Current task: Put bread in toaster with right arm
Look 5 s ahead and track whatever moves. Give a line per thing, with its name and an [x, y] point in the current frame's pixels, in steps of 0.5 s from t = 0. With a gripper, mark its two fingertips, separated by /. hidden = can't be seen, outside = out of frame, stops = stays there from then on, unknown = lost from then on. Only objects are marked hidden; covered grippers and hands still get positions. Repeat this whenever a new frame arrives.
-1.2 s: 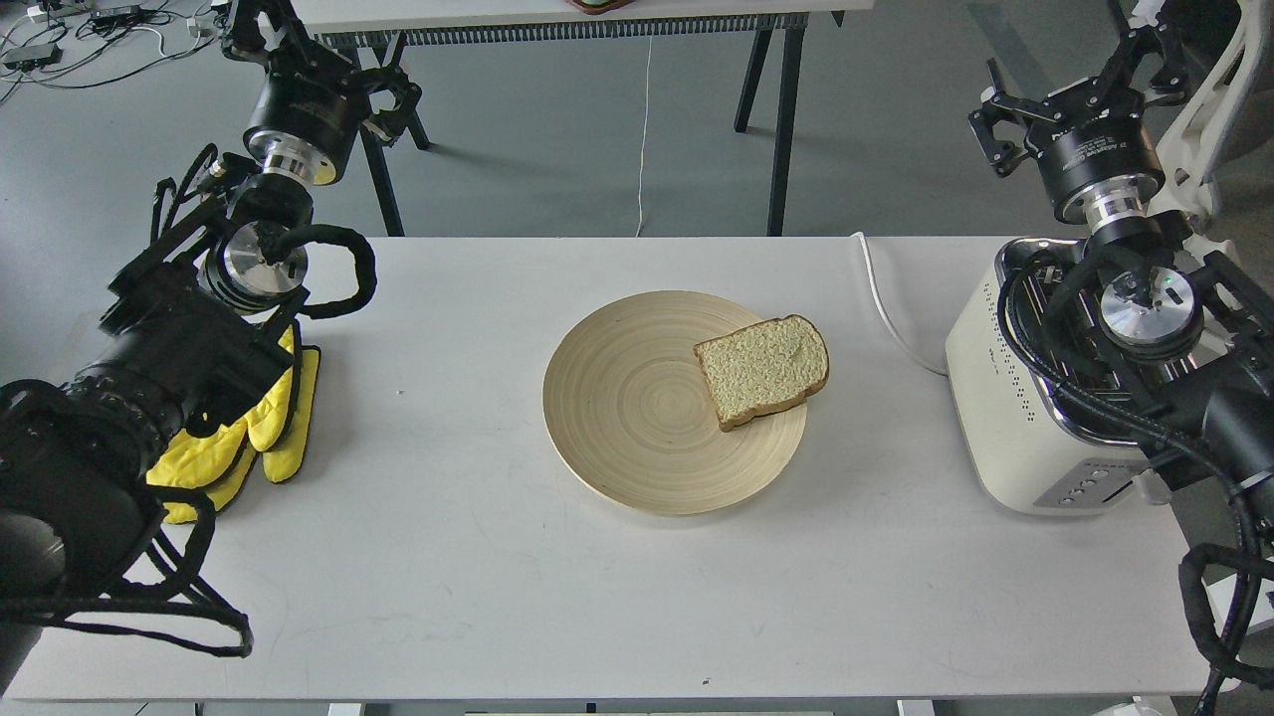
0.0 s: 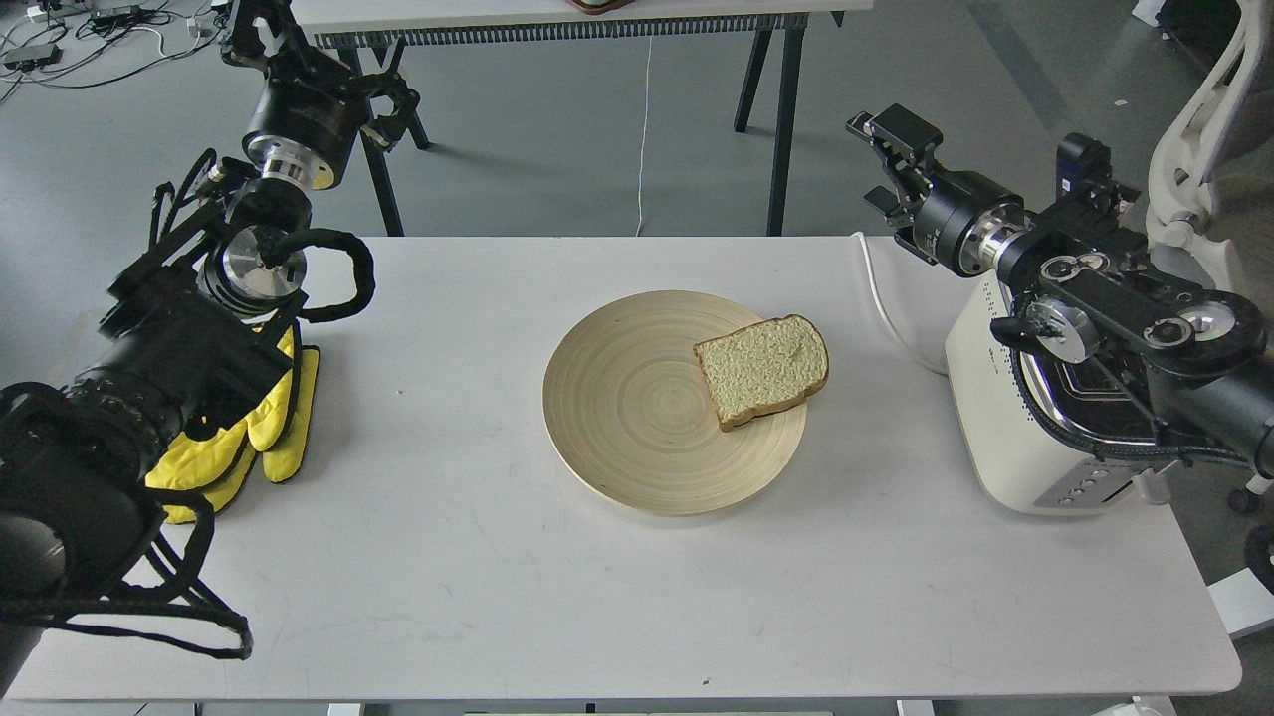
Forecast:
slice of bread: [762, 370] [762, 370] [762, 370] [761, 370] [755, 367] [758, 322] [889, 222] [1097, 203] [1133, 262] [1124, 291] [1137, 294]
robot's right gripper: [861, 120]/[876, 187] [806, 271]/[854, 295] [790, 312]/[837, 325] [797, 329]/[833, 340] [805, 336]/[807, 337] [800, 304]/[800, 304] [932, 112]/[932, 112] [1204, 111]/[1204, 111] [1195, 229]/[1195, 229] [1186, 236]/[1186, 236] [1208, 228]/[1209, 228]

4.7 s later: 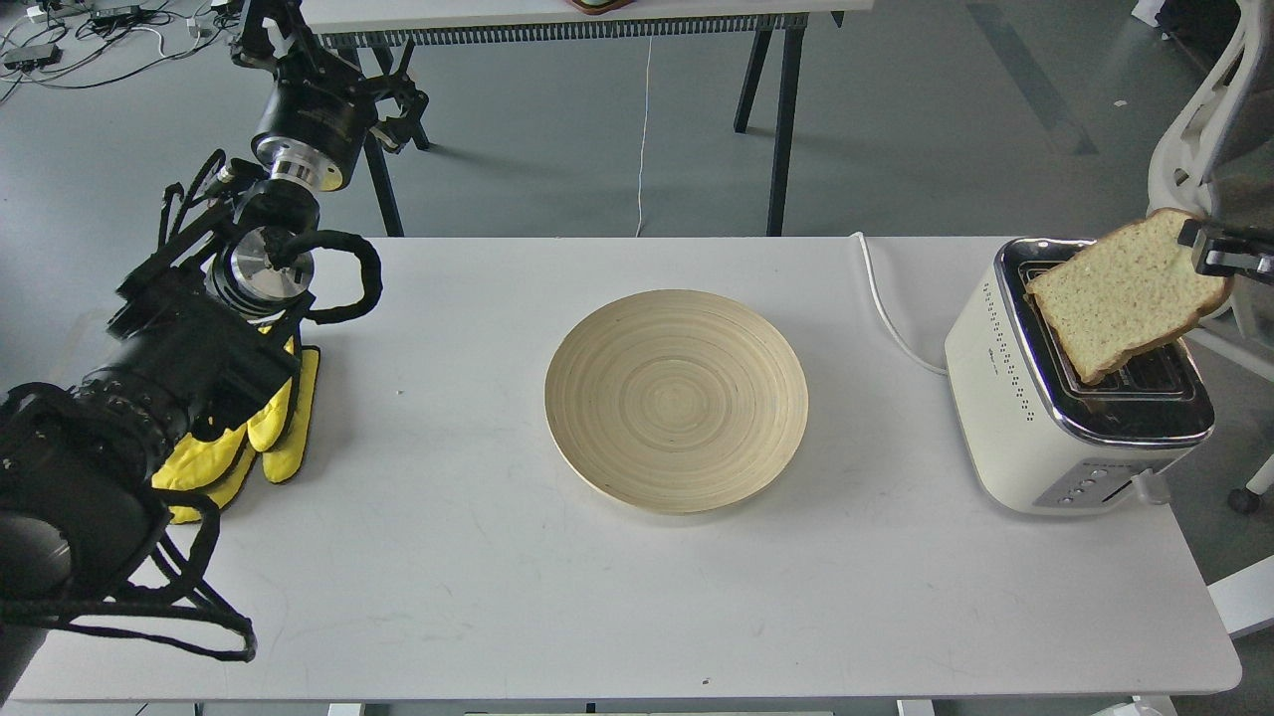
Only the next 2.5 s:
slice of bread: [1127, 294] [1146, 294] [1133, 300] [1093, 313] stops
robot's right gripper: [1202, 229]/[1202, 229] [1219, 227]/[1220, 227] [1182, 233]/[1220, 234] [1137, 182]/[1228, 188] outside/[1072, 9] outside/[1022, 7]

